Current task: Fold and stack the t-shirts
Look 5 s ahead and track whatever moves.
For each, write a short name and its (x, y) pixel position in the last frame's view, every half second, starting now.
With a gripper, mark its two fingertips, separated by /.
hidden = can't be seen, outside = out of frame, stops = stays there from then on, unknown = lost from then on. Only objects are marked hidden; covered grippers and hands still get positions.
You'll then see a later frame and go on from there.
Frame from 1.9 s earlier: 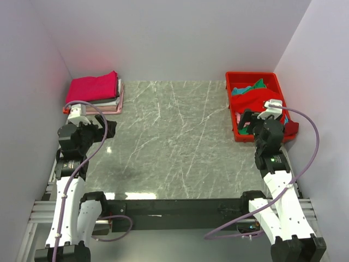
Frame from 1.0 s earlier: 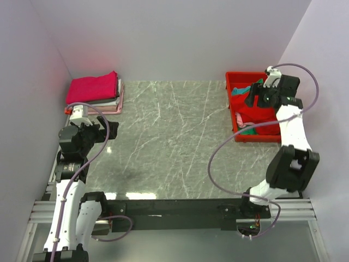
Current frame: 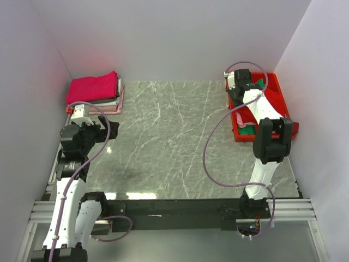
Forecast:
red t-shirt: (258, 108) (256, 106) (201, 89) (190, 135) (189, 139) stops
robot's left gripper: (100, 125)/(118, 123) (100, 125)/(117, 123) (100, 125)/(117, 123) (99, 125)/(116, 122) (118, 127)/(132, 128) (154, 156)/(163, 156) (164, 157)/(174, 154) (168, 154)/(171, 153) (166, 155)/(166, 155) stops
robot's right gripper: (238, 105)/(239, 104) (249, 77)/(249, 77) (236, 43)/(236, 43) (186, 100)/(195, 92) (200, 131)/(207, 122) (200, 146)/(204, 137) (199, 147)/(205, 138) (197, 150)/(202, 141) (188, 157)/(193, 149) (176, 153)/(183, 148) (181, 150)/(181, 150)

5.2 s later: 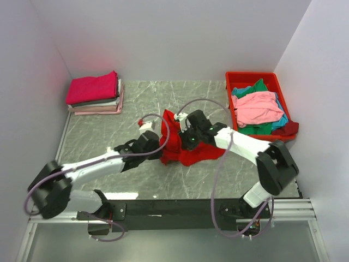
red t-shirt: (189, 140) (171, 147) (154, 137) (150, 136) (156, 137) (158, 138) (156, 138) (154, 137) (158, 137) (162, 138) (158, 131)
robot's left gripper: (162, 151)/(162, 151) (128, 134)/(128, 134) (85, 123)/(85, 123) (77, 130)/(77, 130) (108, 117)/(108, 117) (110, 117)/(124, 108) (129, 153)/(143, 148) (141, 157)/(142, 157) (141, 145)/(141, 145) (137, 134)/(137, 134) (108, 109)/(115, 102)
robot's right gripper: (183, 147)/(183, 147) (194, 128)/(194, 128) (208, 110)/(208, 110) (211, 131)/(211, 131) (188, 107)/(191, 104) (202, 123)/(207, 118) (194, 140)/(199, 135) (196, 140)/(198, 139) (200, 136)/(200, 136) (210, 131)/(210, 131) (175, 71)/(181, 69)

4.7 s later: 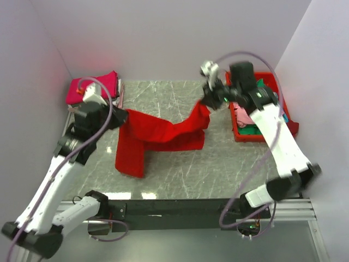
red t-shirt: (159, 137) (157, 125) (156, 125) (156, 125) (156, 125) (158, 126) (167, 136) (175, 145) stops
robot's left gripper: (127, 112)/(127, 112) (103, 110)/(114, 100) (130, 154)/(143, 148) (136, 151)/(148, 143) (144, 147)/(146, 146) (132, 139)/(132, 139) (105, 151)/(110, 143) (113, 146)/(122, 137) (127, 133)/(139, 128) (131, 134)/(139, 133) (122, 130)/(124, 129)
robot's right gripper: (199, 102)/(199, 102) (178, 98)/(187, 93) (178, 121)/(185, 117) (180, 119)/(189, 117) (184, 120)/(184, 120) (198, 120)/(198, 120) (233, 184)/(234, 171) (212, 147)/(216, 138) (194, 105)/(202, 101) (199, 109)/(206, 105) (204, 112)/(204, 112)

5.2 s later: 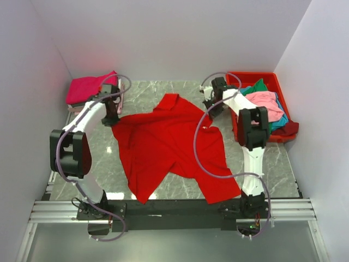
red t-shirt: (174, 148) (174, 159) (174, 159) (174, 159) (174, 159) (174, 159) (174, 159) (174, 159) (174, 159) (175, 159) (176, 138)
robot's left gripper: (111, 126)/(113, 126) (108, 131)/(117, 129) (108, 130)/(119, 126) (128, 150)/(137, 147) (126, 148)/(137, 145) (127, 158)/(137, 154) (141, 172)/(151, 168) (136, 201)/(149, 198) (137, 198)/(150, 197) (143, 197)/(144, 197) (143, 161)/(143, 161)
robot's right gripper: (211, 119)/(211, 119) (222, 154)/(222, 154) (212, 128)/(215, 122) (199, 128)/(203, 122) (202, 131)/(207, 127) (201, 132)/(207, 128) (217, 156)/(220, 147) (229, 182)/(230, 173) (227, 187)/(227, 179) (225, 184)/(225, 184) (216, 140)/(216, 140)

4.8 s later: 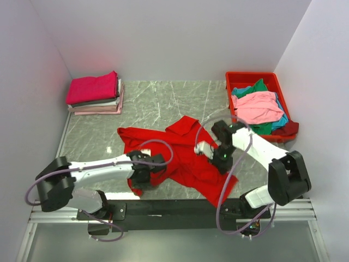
red t-shirt: (176, 157) (176, 99) (175, 117) (172, 146) (171, 157) stops
robot's left gripper: (141, 188)/(141, 188) (122, 72)/(122, 72) (97, 100)/(97, 100) (128, 183)/(130, 182) (120, 166)/(136, 163) (98, 128)/(108, 118) (106, 128)/(113, 122) (107, 130)/(110, 127) (108, 127)/(110, 125) (108, 127)/(108, 127) (106, 128)/(106, 128)
robot's right gripper: (222, 174)/(222, 174) (217, 56)/(217, 56) (240, 95)/(240, 95) (227, 173)/(228, 162) (214, 149)/(218, 137) (199, 109)/(205, 105) (201, 106)/(208, 103) (201, 106)/(207, 103) (200, 106)/(207, 104) (201, 102)/(207, 100) (206, 109)/(210, 107)

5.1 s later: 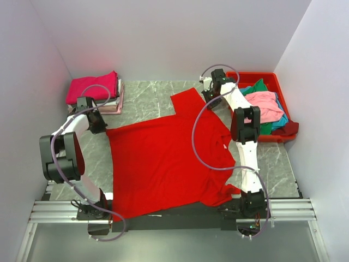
red t-shirt: (170, 159) (171, 161) (172, 163) (173, 164) (173, 164) (173, 164) (162, 146) (177, 120) (206, 133) (177, 149) (160, 155)
robot's left gripper: (106, 130)/(106, 130) (107, 139)/(107, 139) (109, 144)/(109, 144) (110, 144)/(110, 144) (110, 143)/(110, 143) (109, 142)/(109, 142) (91, 111)/(91, 111) (38, 78)/(38, 78) (24, 88)/(24, 88) (77, 103)/(77, 103) (90, 125)/(90, 125)
robot's right gripper: (208, 110)/(208, 110) (213, 130)/(213, 130) (210, 102)/(216, 100) (207, 104)/(212, 104) (208, 103)/(210, 103) (208, 104)/(208, 104) (202, 70)/(202, 70) (288, 30)/(288, 30) outside (247, 38)/(247, 38) (193, 76)/(193, 76)

